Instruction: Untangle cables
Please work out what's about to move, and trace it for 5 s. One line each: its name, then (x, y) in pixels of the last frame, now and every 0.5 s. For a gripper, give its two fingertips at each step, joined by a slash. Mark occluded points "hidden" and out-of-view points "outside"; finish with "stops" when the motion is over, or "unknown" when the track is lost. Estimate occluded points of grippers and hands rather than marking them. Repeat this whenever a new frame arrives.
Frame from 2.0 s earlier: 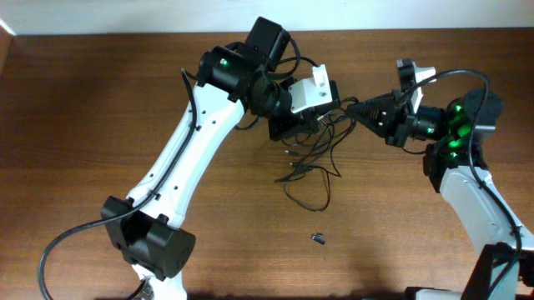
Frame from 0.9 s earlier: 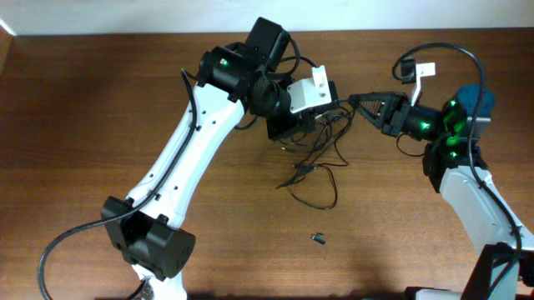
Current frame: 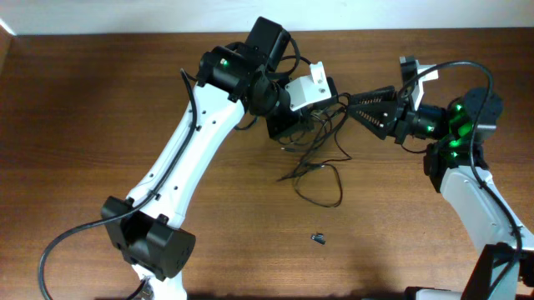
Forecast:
thick black USB cable: (317, 129) (320, 128) (325, 127) (329, 125) (334, 123) (340, 125) (339, 125) (317, 114) (290, 136) (296, 116) (293, 114)
medium black USB cable: (311, 146) (318, 146) (321, 144) (323, 142) (330, 141) (335, 143) (334, 141) (321, 133) (305, 154) (304, 142) (303, 142)
thin black cable: (325, 168) (333, 167) (335, 167) (338, 166) (345, 167) (352, 168) (352, 168) (345, 163) (348, 174) (346, 166) (346, 166)
robot's left gripper: (311, 124)/(312, 126) (316, 126)/(317, 128) (317, 122)/(317, 124) (314, 124)/(315, 126) (331, 120)/(332, 122) (330, 124)/(330, 126) (328, 125)/(328, 127) (307, 112)/(308, 114) (301, 91)/(322, 128) (238, 70)/(273, 93) (216, 67)/(254, 85)
robot's right gripper: (350, 109)/(350, 100) (348, 109)/(349, 102) (342, 108)/(342, 108) (374, 100)/(375, 93) (369, 104)/(370, 95) (369, 103)/(369, 97) (369, 100)/(369, 100) (371, 105)/(371, 105) (367, 101)/(368, 98) (363, 105)/(368, 115) (369, 99)/(379, 114)

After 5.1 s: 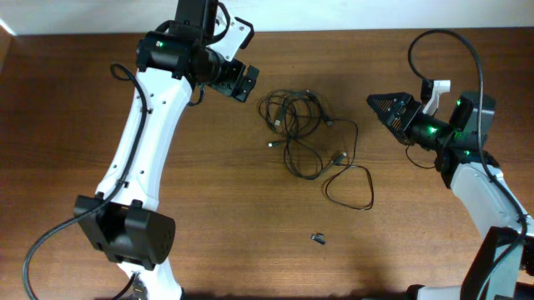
thick black USB cable: (292, 114) (292, 114) (292, 114) (293, 114) (295, 115) (300, 90) (316, 83) (319, 94) (305, 88) (290, 82) (290, 88)
medium black USB cable: (303, 142) (303, 142) (303, 142) (303, 142) (305, 143) (306, 112) (313, 100) (314, 116) (305, 122) (295, 128) (288, 143)
thin black cable: (346, 166) (346, 166) (346, 166) (346, 166) (347, 165) (342, 145) (337, 132) (330, 134) (315, 133) (301, 131) (284, 155)
robot's left gripper: (216, 67)/(254, 85) (216, 67)/(254, 85) (264, 80)/(294, 98) (289, 88)/(305, 100) (297, 95)/(297, 95) (302, 65)/(302, 65) (305, 52)/(305, 52) (337, 79)/(337, 79) (339, 58)/(339, 58) (263, 13)/(263, 13) outside
robot's right gripper: (369, 99)/(379, 114) (369, 99)/(379, 114) (369, 99)/(380, 114) (369, 99)/(380, 114) (369, 99)/(380, 114) (369, 99)/(380, 114) (346, 98)/(349, 92) (324, 111)/(327, 96) (317, 118)/(322, 104) (330, 111)/(355, 119) (333, 111)/(358, 120)

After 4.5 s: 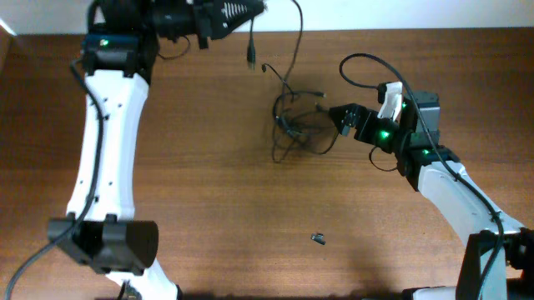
thick black USB cable: (290, 82) (290, 89) (291, 96) (294, 104) (309, 112) (317, 111) (285, 108) (252, 104) (236, 98) (272, 85) (290, 82)
medium black USB cable: (295, 128) (288, 144) (281, 159) (276, 170) (281, 169) (285, 167) (286, 157) (286, 147) (286, 139) stops
thin black cable: (300, 131) (283, 157) (265, 183) (250, 204) (250, 204) (252, 202) (255, 194) (259, 185) (262, 178) stops
robot's left gripper: (260, 7)/(260, 7) outside (290, 3)/(290, 3) (301, 19)/(301, 19) (342, 41)/(342, 41) outside outside outside outside outside outside
robot's right gripper: (331, 111)/(355, 119) (332, 111)/(357, 119) (299, 125)/(306, 96) (311, 89)/(316, 82) (331, 66)/(335, 65) (338, 67)/(341, 67) (335, 76)/(340, 76) (337, 93)/(349, 95) (299, 103)/(321, 96) (277, 117)/(306, 106) (283, 118)/(303, 110)

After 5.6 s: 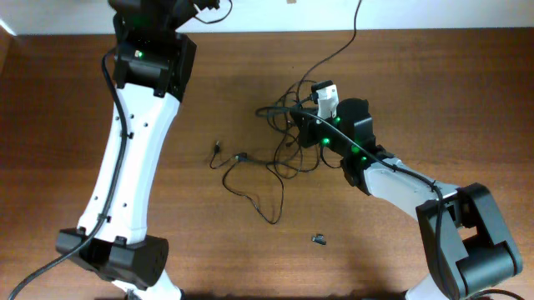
thick black USB cable: (310, 73) (307, 43) (265, 70) (252, 101) (252, 116) (259, 115) (260, 116) (244, 129) (238, 127) (238, 126) (246, 117)
medium black USB cable: (283, 136) (318, 122) (327, 127) (327, 129) (327, 129) (326, 129) (322, 135) (293, 182) (290, 190) (292, 189) (296, 185)
thin black cable: (262, 177) (279, 172) (284, 172) (285, 171) (285, 170) (285, 170) (284, 171) (250, 200) (251, 201) (253, 200) (257, 198)
robot's left gripper: outside outside (100, 19)/(100, 19) (72, 37)/(72, 37) (97, 38)/(97, 38) (173, 31)/(173, 31) (176, 33)/(176, 33) (177, 34)/(177, 34) (176, 29)/(176, 29) stops
robot's right gripper: (292, 110)/(292, 110) (340, 105)/(340, 105) (360, 112)/(360, 112) (361, 112)/(364, 112) (354, 111)/(366, 111) (304, 106)/(328, 102) (307, 134)/(334, 134) (256, 220)/(276, 222) (256, 176)/(283, 168) (284, 147)/(318, 137) (290, 152)/(308, 147)

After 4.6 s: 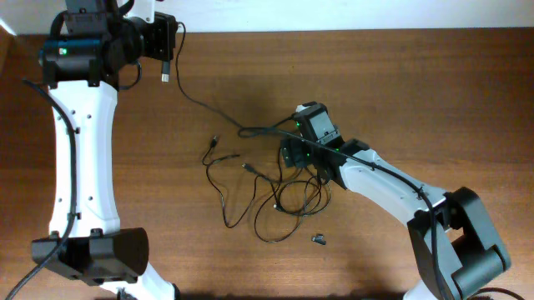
thick black USB cable: (239, 126) (247, 115) (256, 103) (319, 84) (338, 74) (363, 48) (380, 54) (372, 65) stops
medium black USB cable: (292, 189) (297, 184) (301, 178) (356, 158) (362, 159) stops
thin black cable: (253, 200) (258, 197) (264, 194) (305, 150) (310, 148) stops
robot's left gripper: (176, 29)/(176, 29) (176, 29)/(176, 29) (168, 24)/(168, 24) (184, 41)/(184, 41) (182, 40)/(182, 40) (220, 26)/(220, 26) (258, 35)/(258, 35) (248, 48)/(256, 52) (227, 56)/(257, 71) (231, 42)/(263, 55) (231, 42)/(263, 55)
robot's right gripper: (286, 146)/(319, 137) (295, 150)/(302, 148) (329, 112)/(329, 112) (440, 100)/(440, 100) (421, 113)/(421, 113) (500, 78)/(500, 78) (498, 49)/(509, 54) (461, 85)/(489, 98) (459, 90)/(490, 105) (442, 131)/(474, 145) (433, 143)/(464, 157)

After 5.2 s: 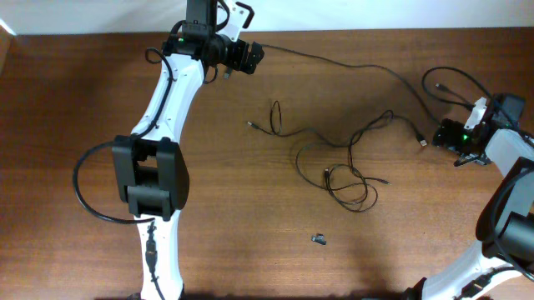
thick black USB cable: (370, 66) (370, 66) (370, 66) (370, 66) (370, 64) (370, 62) (369, 59) stops
robot's right gripper: (435, 136)/(466, 149) (444, 116)/(475, 125) (440, 105)/(473, 115) (444, 136)/(481, 149) (436, 141)/(475, 149) (438, 124)/(475, 132) (445, 112)/(482, 120) (454, 94)/(491, 103) (458, 85)/(495, 94) (481, 72)/(528, 78) (382, 100)/(413, 104)

